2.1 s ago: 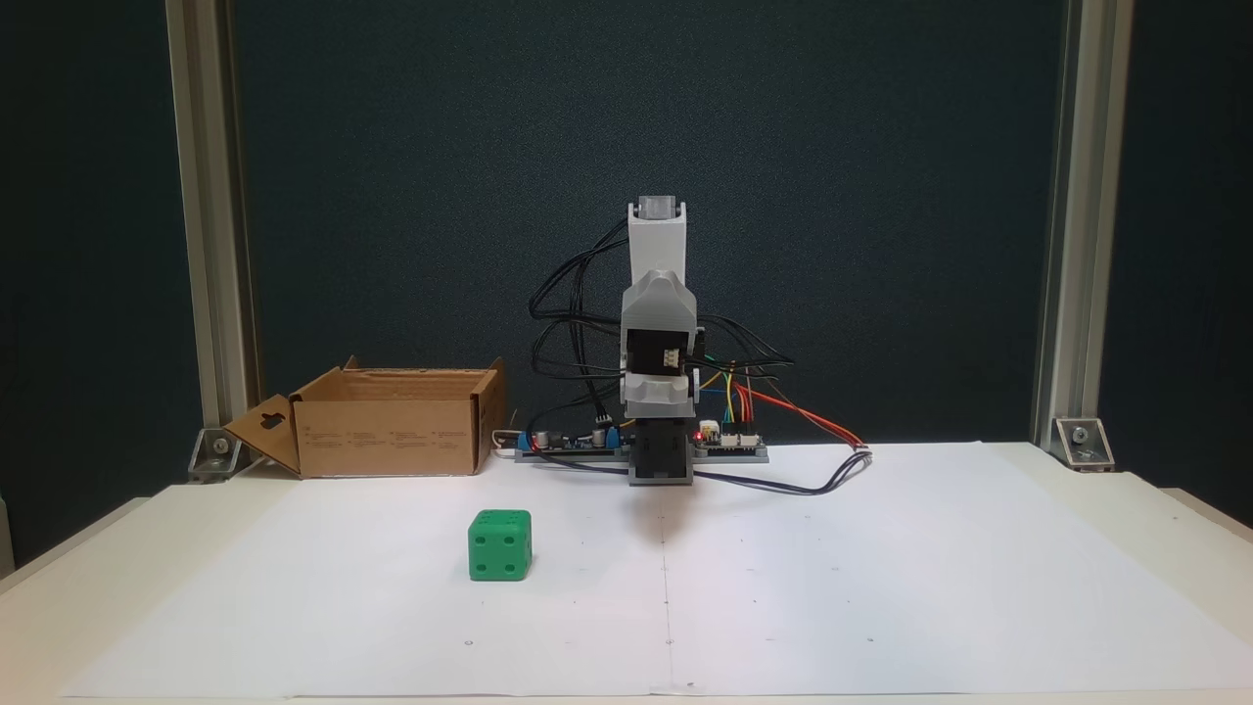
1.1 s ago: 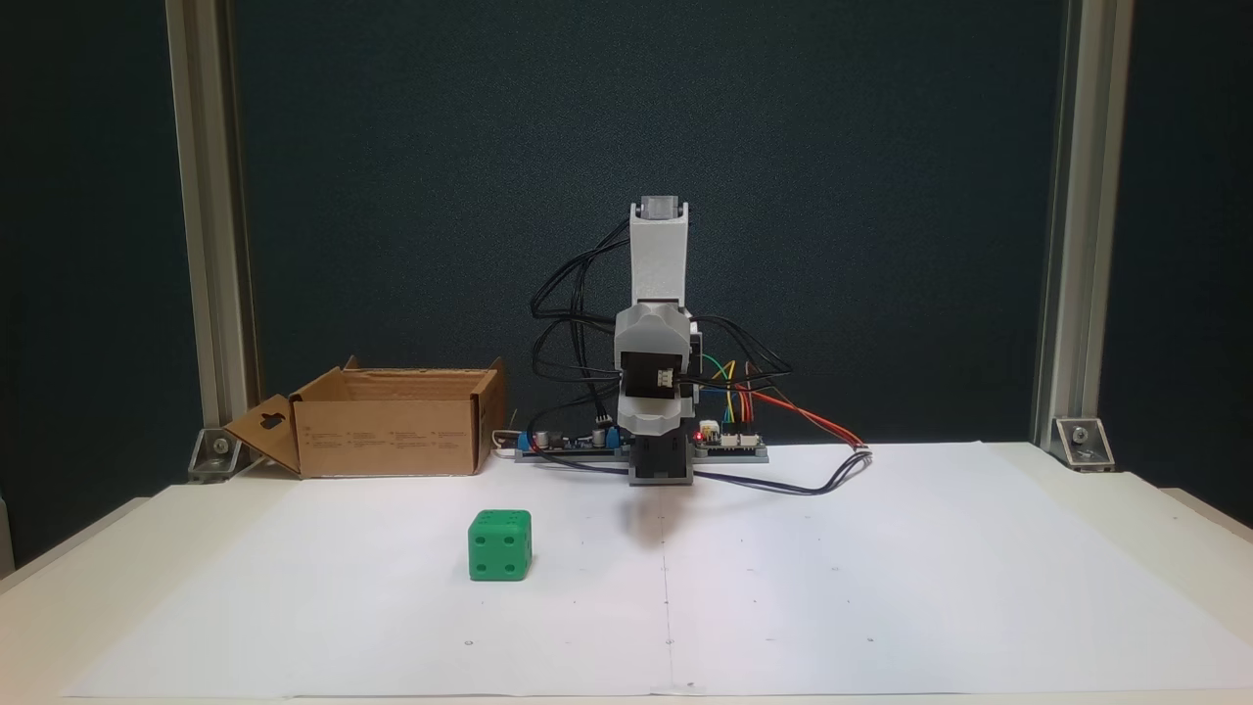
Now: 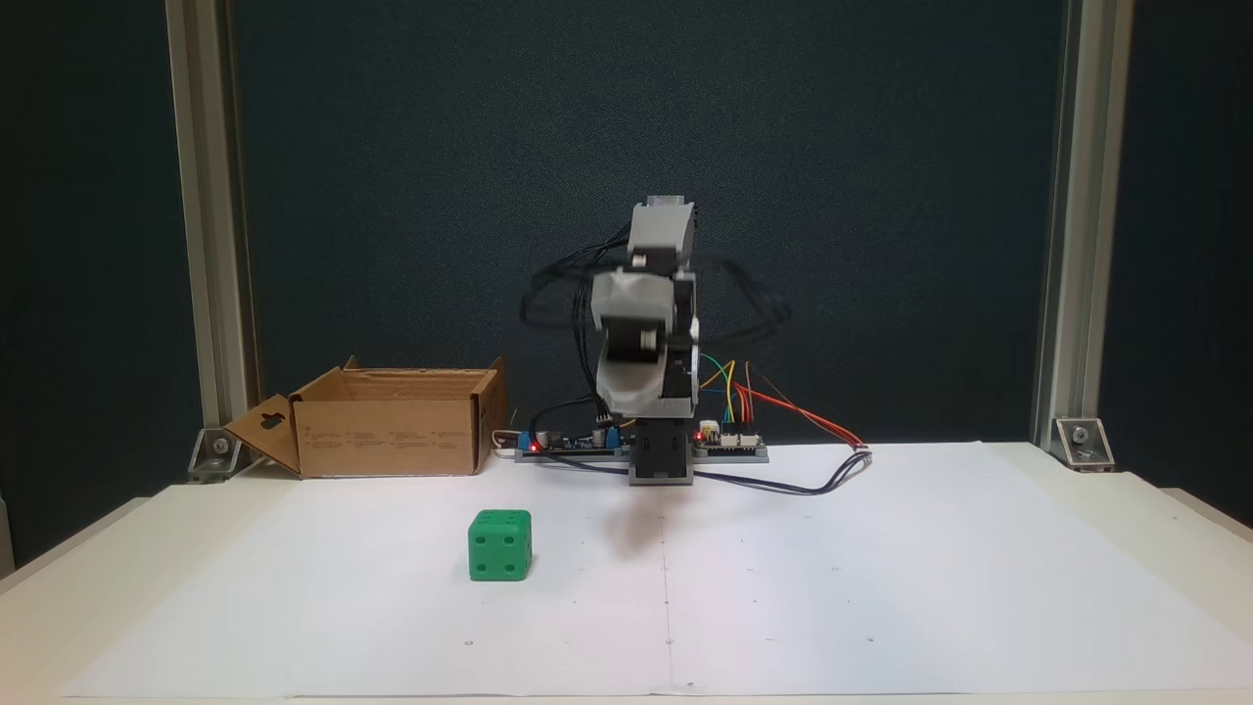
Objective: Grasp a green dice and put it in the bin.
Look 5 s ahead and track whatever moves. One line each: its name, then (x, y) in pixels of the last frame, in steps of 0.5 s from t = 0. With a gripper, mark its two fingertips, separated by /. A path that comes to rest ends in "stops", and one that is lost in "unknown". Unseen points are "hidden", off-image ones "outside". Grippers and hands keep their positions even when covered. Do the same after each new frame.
gripper: (635, 260)/(635, 350) (580, 251)/(598, 325) (516, 385)/(558, 382) (501, 394)/(528, 386) (471, 451)/(502, 430) (483, 479)/(510, 451) (480, 517)/(506, 485) (468, 551)/(498, 515) (467, 561)/(498, 525) (462, 570)/(493, 535) (464, 582)/(495, 547)

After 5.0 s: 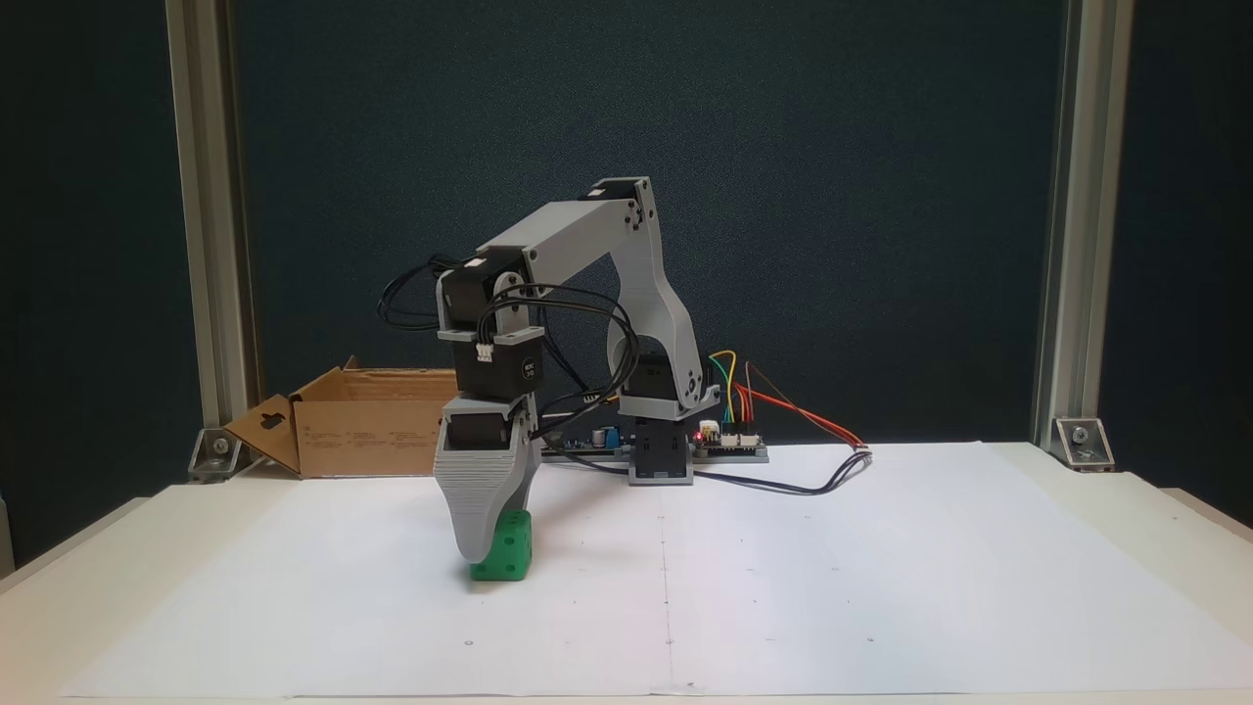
green dice: (499, 544) (499, 544) (499, 544) (495, 508) (489, 446) (463, 384) (413, 360) (400, 376) (392, 396) hidden hidden
gripper: (464, 582)/(495, 547) (464, 596)/(495, 562) (461, 609)/(491, 577) (474, 602)/(489, 586) (457, 518)/(473, 508) (417, 429)/(441, 425) (335, 337)/(368, 345) (364, 383)/(393, 387) (331, 374)/(383, 384) (262, 258)/(327, 299) (543, 312)/(572, 361)

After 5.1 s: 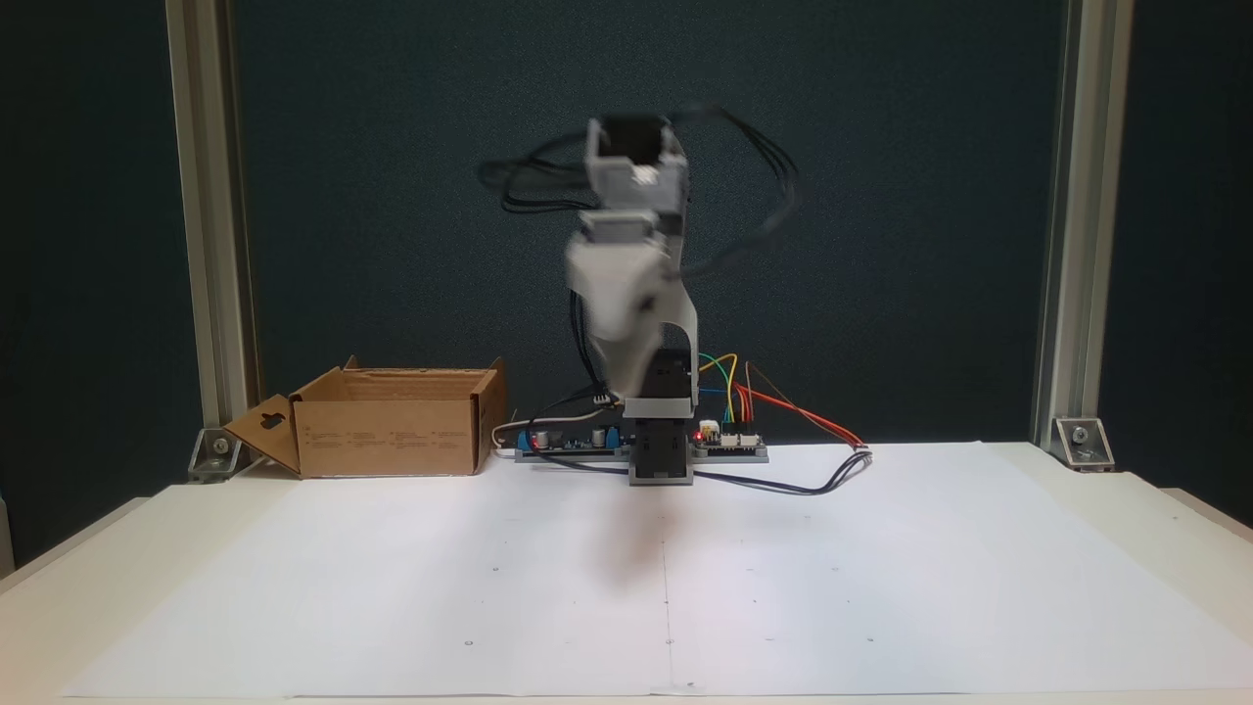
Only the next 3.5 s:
gripper: (606, 320)/(620, 372) (702, 319)/(697, 392) (684, 249)/(685, 340) (679, 278)/(680, 367) (676, 261)/(679, 348) (670, 294)/(671, 379) stops

